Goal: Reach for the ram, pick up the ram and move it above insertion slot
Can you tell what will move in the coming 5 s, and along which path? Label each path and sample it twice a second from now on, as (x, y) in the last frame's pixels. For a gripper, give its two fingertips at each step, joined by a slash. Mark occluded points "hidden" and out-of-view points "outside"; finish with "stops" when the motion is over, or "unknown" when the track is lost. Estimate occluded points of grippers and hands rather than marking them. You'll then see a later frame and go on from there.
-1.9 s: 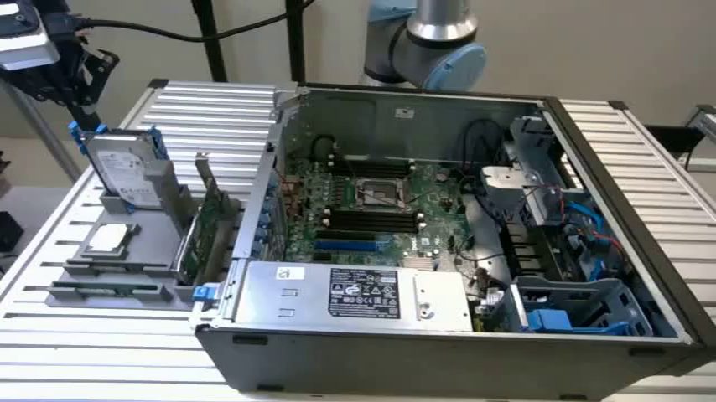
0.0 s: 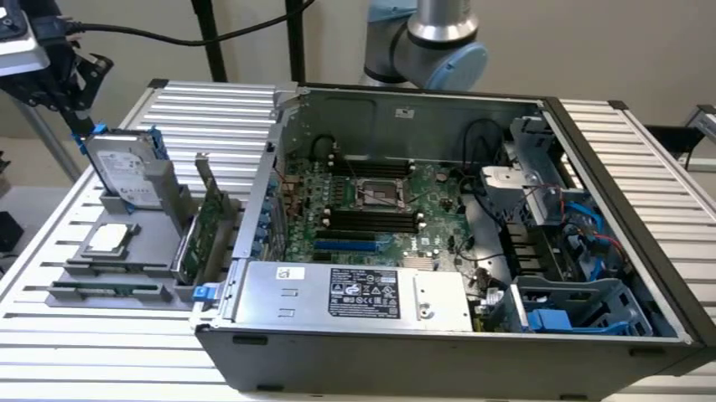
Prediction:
gripper: (87, 132)/(86, 132) (79, 146)/(78, 146) (70, 160)/(69, 160) (60, 176)/(60, 176) (56, 189)/(55, 189) stops

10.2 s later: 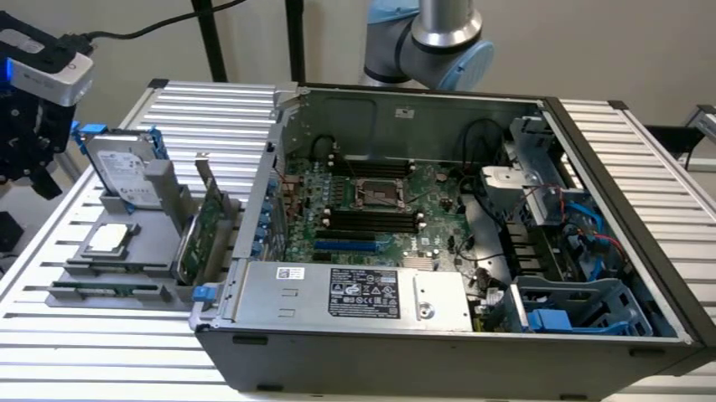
gripper: (51, 193)/(50, 193) (52, 194)/(51, 194) (53, 195)/(52, 195) (54, 196)/(53, 196) (55, 196)/(54, 197) (55, 196)/(54, 197) (61, 190)/(49, 204) (67, 193)/(51, 211) (71, 199)/(56, 217) (74, 205)/(60, 223) (78, 210)/(64, 228)

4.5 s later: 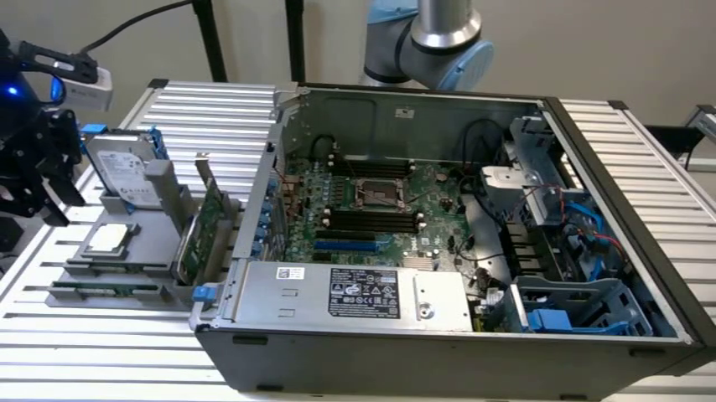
gripper: (74, 205)/(60, 223) (78, 210)/(64, 228) (82, 216)/(68, 234) (84, 223)/(71, 241) (86, 230)/(74, 248) (89, 236)/(77, 254) (92, 242)/(80, 260) (94, 247)/(83, 265) (97, 252)/(86, 271) (100, 258)/(89, 276) (103, 262)/(92, 281)

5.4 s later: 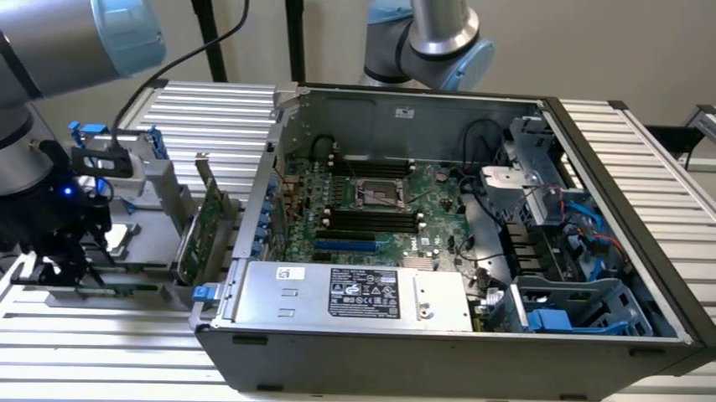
gripper: (105, 266)/(94, 284) (108, 271)/(98, 289) (111, 275)/(101, 293) (115, 279)/(105, 297) (118, 282)/(110, 300) (119, 283)/(111, 299) (117, 286)/(113, 295) stops

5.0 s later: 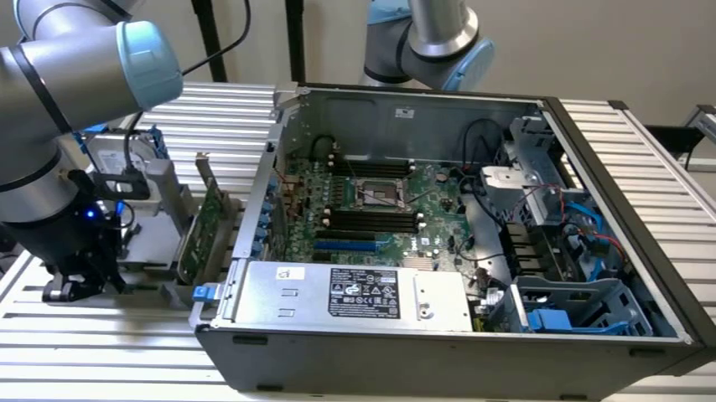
green RAM stick: (105, 290) (101, 284) (95, 277) (87, 268) (86, 258) (88, 248) (90, 238) (92, 228) (97, 219) (107, 210) (118, 202)
gripper: (115, 289)/(114, 291) (111, 284)/(110, 287) (106, 277)/(104, 280) (98, 267)/(96, 270) (90, 257)/(88, 259) (84, 246)/(83, 249) (88, 236)/(86, 239) (94, 227)/(93, 229) (102, 218)/(100, 220) (111, 208)/(110, 211) (123, 200)/(122, 203)

